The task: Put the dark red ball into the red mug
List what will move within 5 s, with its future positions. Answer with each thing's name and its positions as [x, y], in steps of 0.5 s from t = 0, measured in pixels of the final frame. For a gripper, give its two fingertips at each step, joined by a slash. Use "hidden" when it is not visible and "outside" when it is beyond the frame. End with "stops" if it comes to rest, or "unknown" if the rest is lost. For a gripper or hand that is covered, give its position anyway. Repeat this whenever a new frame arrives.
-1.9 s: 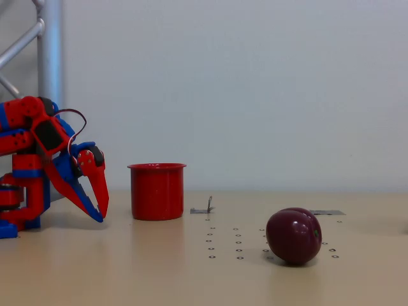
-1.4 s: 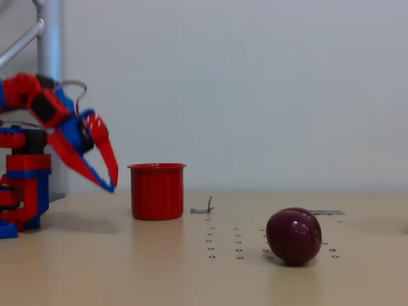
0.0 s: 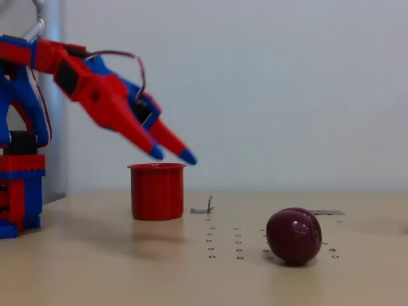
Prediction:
dark red ball: [294, 237] [294, 237] [294, 237] [294, 237] [294, 237] [294, 237] [293, 236] [290, 235] [291, 235] [293, 235] [288, 221]
gripper: [166, 161]/[200, 169] [239, 156]/[245, 171] [280, 177]/[274, 188] [278, 215]/[283, 218] [287, 223]/[289, 222] [295, 236]/[292, 236] [309, 233]/[308, 229] [311, 237]/[312, 230] [312, 246]/[312, 238] [311, 249]/[311, 241] [303, 238]/[310, 225]

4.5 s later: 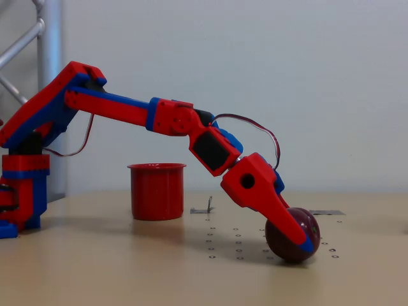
dark red ball: [293, 235] [288, 221] [253, 164] [217, 108] [189, 106] [163, 118] [149, 129] [154, 137] hidden hidden hidden
gripper: [311, 249]/[311, 241] [303, 238]/[310, 225] [276, 151]/[285, 143] [224, 119]/[239, 111] [182, 115]/[199, 108] [148, 133]/[161, 129] [157, 149]/[163, 144] [165, 152]/[165, 147] [175, 137]/[175, 132] [186, 114]/[186, 114] [193, 101]/[193, 101]

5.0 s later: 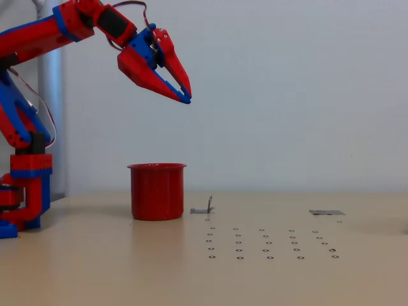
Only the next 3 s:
gripper: [193, 101]/[193, 101] [157, 143]/[157, 143] [114, 175]/[114, 175] [101, 205]/[101, 205] [104, 224]/[104, 224] [100, 226]/[100, 226] [100, 226]/[100, 226]

